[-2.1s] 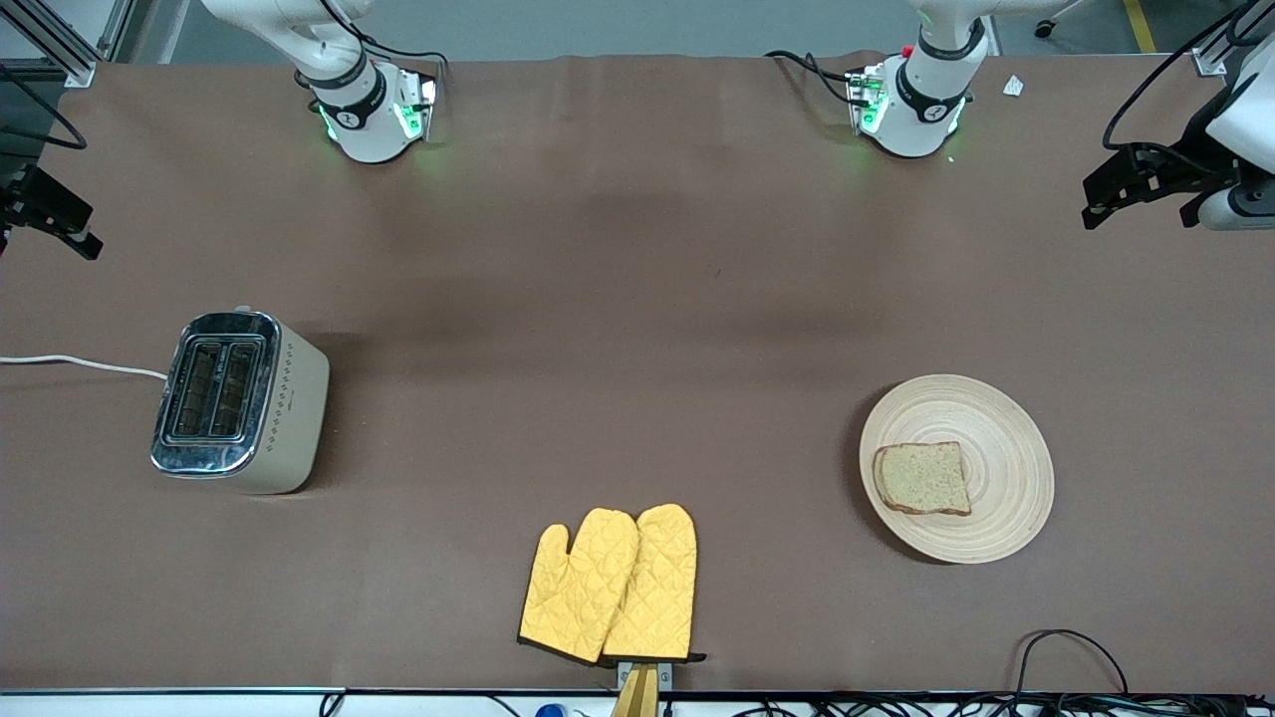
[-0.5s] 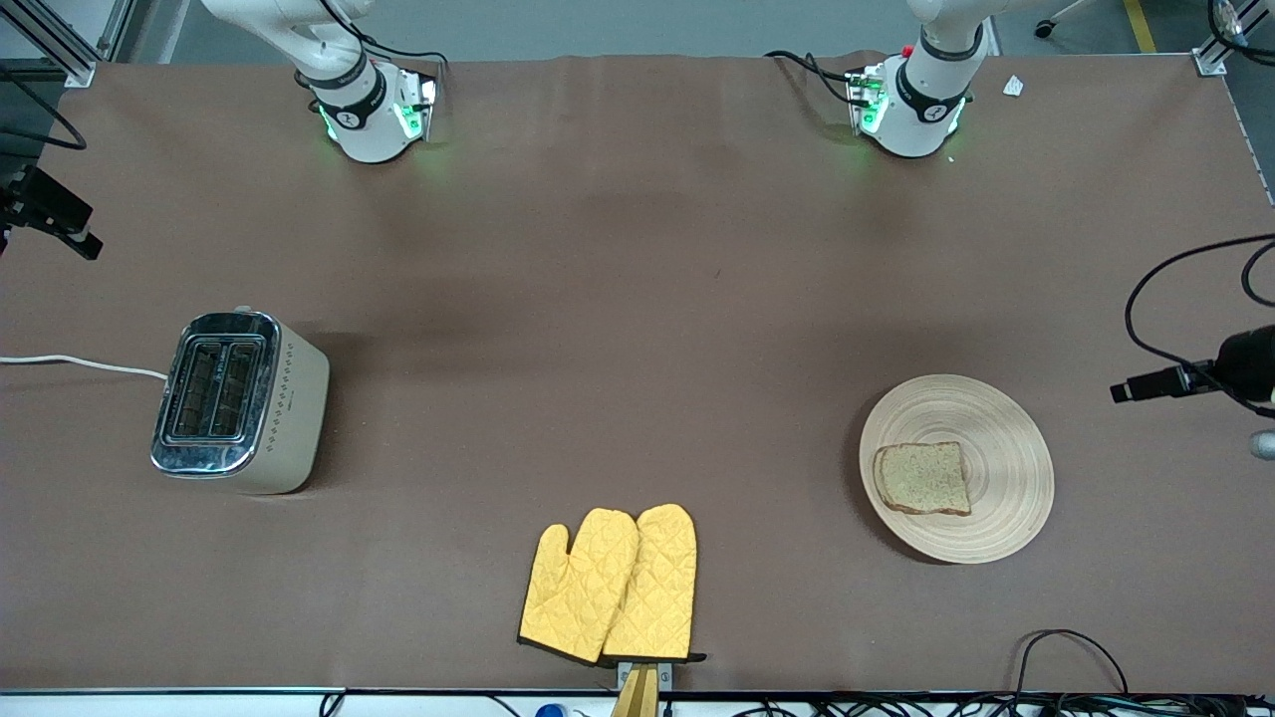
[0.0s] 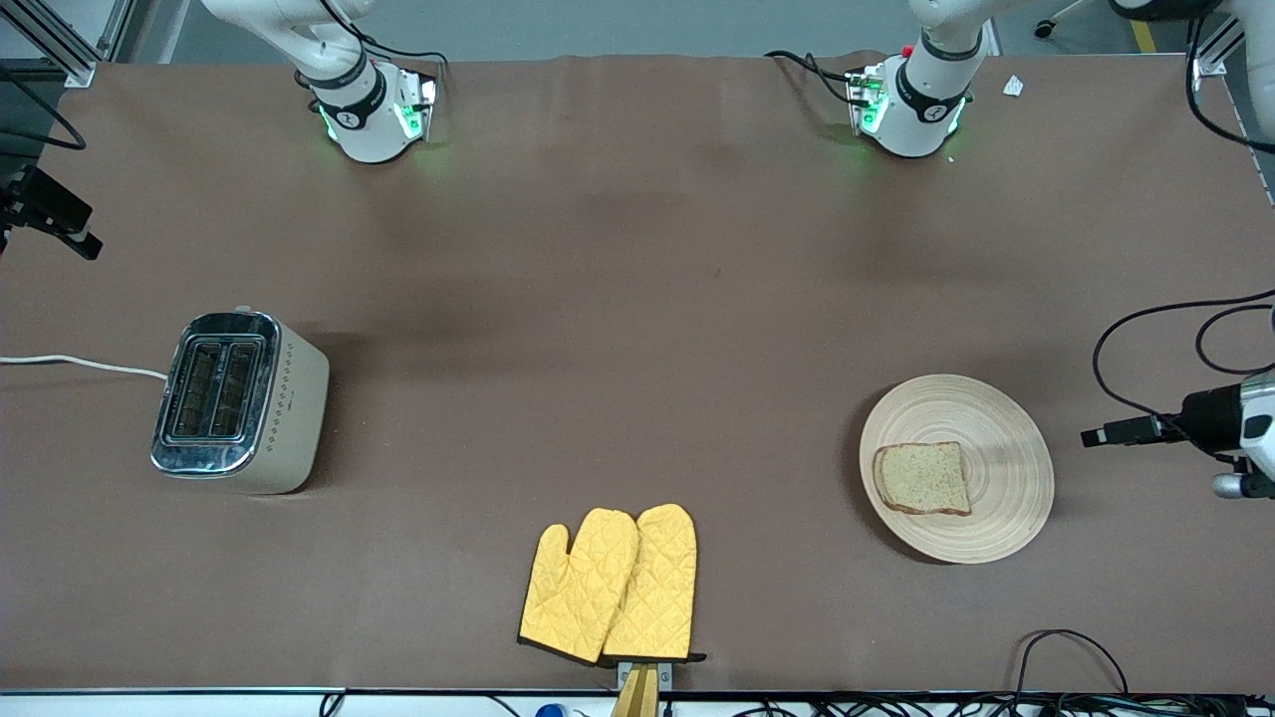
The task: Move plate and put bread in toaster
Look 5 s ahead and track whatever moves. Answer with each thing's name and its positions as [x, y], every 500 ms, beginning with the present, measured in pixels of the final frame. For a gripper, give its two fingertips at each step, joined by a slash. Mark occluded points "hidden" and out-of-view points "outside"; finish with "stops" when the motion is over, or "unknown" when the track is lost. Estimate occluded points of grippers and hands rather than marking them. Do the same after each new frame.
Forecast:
round wooden plate: [956, 468] [956, 468] [954, 468] [949, 467] [907, 456] [824, 434] [726, 418] [653, 407] [605, 387] stops
slice of bread: [922, 478] [922, 478] [920, 478] [915, 477] [869, 463] [783, 440] [689, 425] [619, 414] [574, 393] stops
robot's left gripper: [1084, 442]/[1121, 441] [1044, 454]/[1059, 460] [1032, 459]/[1040, 463] [1029, 461]/[1031, 462] [988, 449]/[989, 450] [914, 439]/[915, 440] [802, 426]/[804, 427] [716, 407]/[718, 408] [679, 389]/[683, 391] [733, 434]/[752, 436] [828, 475]/[849, 477]
robot's right gripper: [9, 253]/[98, 255] [9, 253]/[98, 255] [9, 253]/[97, 255] [7, 254]/[95, 257] [10, 257]/[96, 259] [16, 261]/[101, 263] [3, 262]/[90, 264] outside/[79, 268] [23, 260]/[106, 261] [25, 259]/[108, 259] [117, 288]/[193, 282]

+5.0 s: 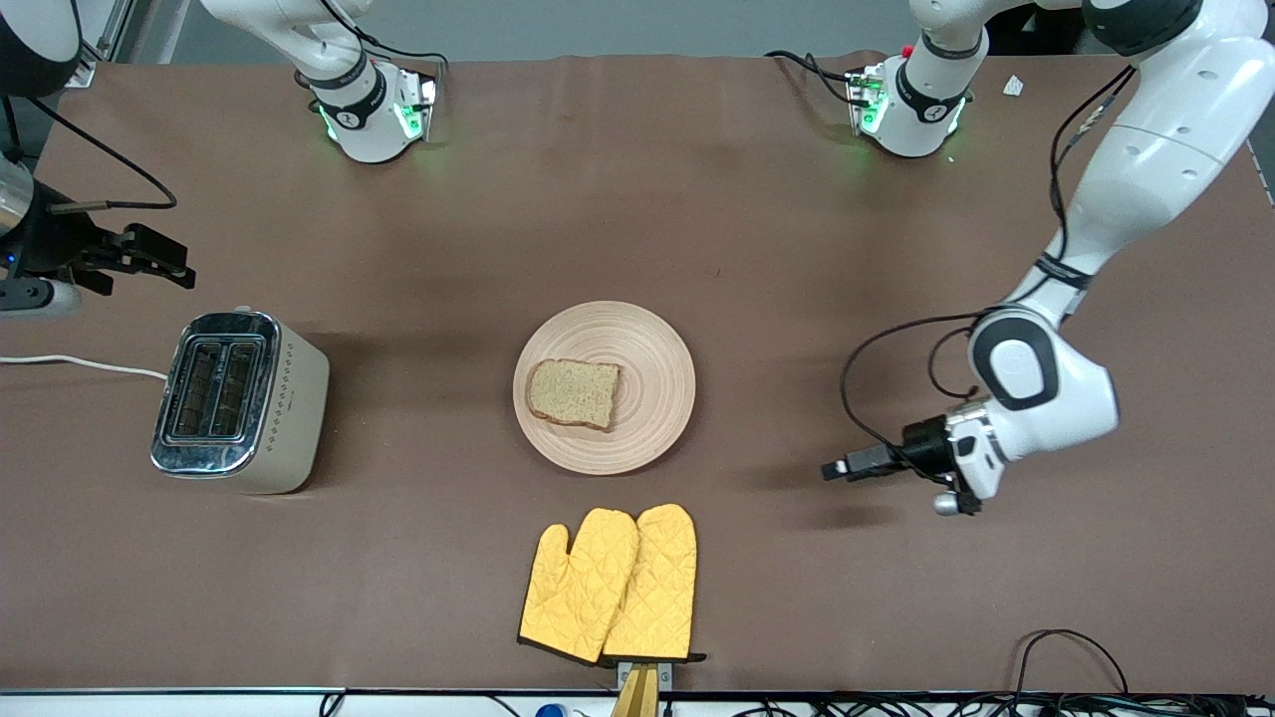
slice of bread: [572, 392] [572, 392] [572, 392] [572, 392] [572, 392] [572, 392] [572, 392] [560, 390] [502, 380] [352, 363] [184, 345]
robot's left gripper: [825, 475]/[847, 477] [948, 489]/[980, 489] [1010, 446]/[1069, 446] [1073, 380]/[1151, 376] [1070, 335]/[1155, 333] [1068, 265]/[1161, 263] [1063, 213]/[1155, 211] [1070, 202]/[1163, 199] [1072, 207]/[1165, 203] stops
robot's right gripper: [116, 288]/[192, 282] [166, 289]/[239, 286] [371, 346]/[437, 347] [480, 381]/[536, 384] [515, 397]/[555, 399] [521, 394]/[555, 396] [527, 398]/[550, 399] [540, 397]/[544, 398] [482, 371]/[486, 372] [313, 358]/[318, 359] [163, 366]/[169, 366]

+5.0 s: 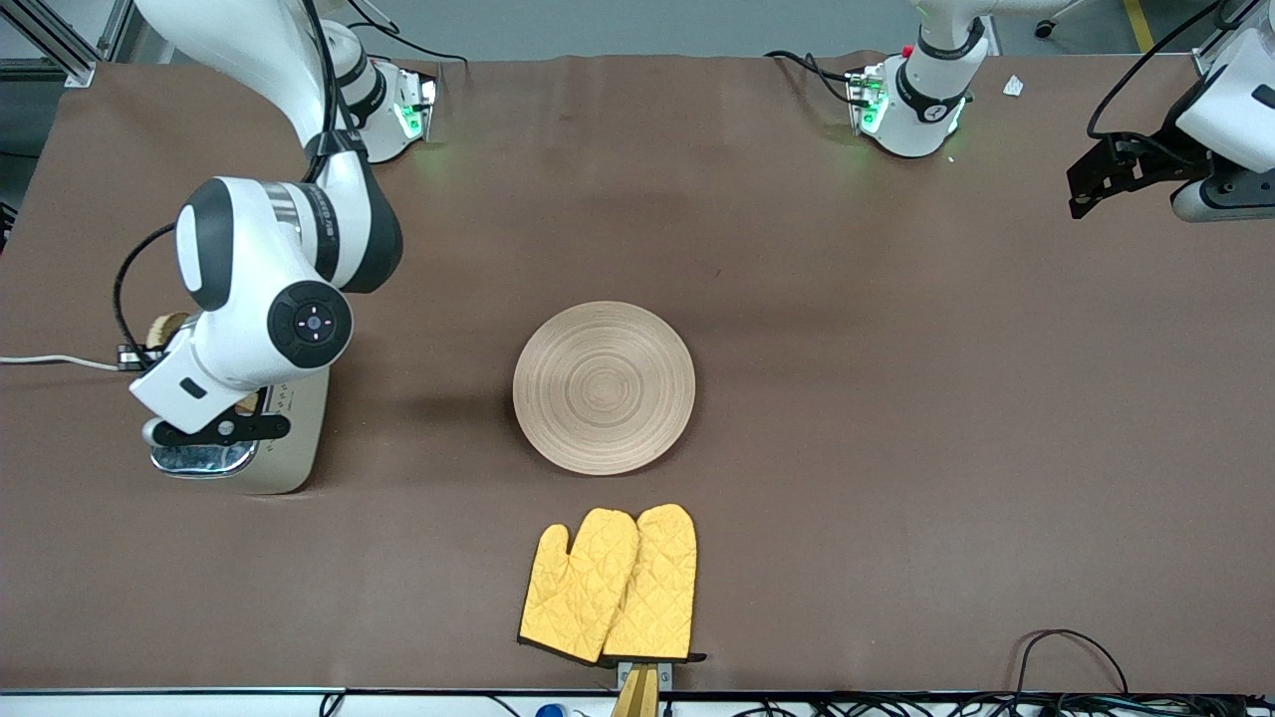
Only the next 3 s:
slice of bread: [185, 345] [167, 356] [191, 373] hidden hidden [229, 396] [229, 396]
robot's right gripper: [165, 366]/[171, 366] [124, 378]/[130, 378] [165, 387]/[171, 387] [176, 397]/[193, 398] [183, 399]/[242, 407] [169, 367]/[250, 375] [101, 337]/[182, 339]

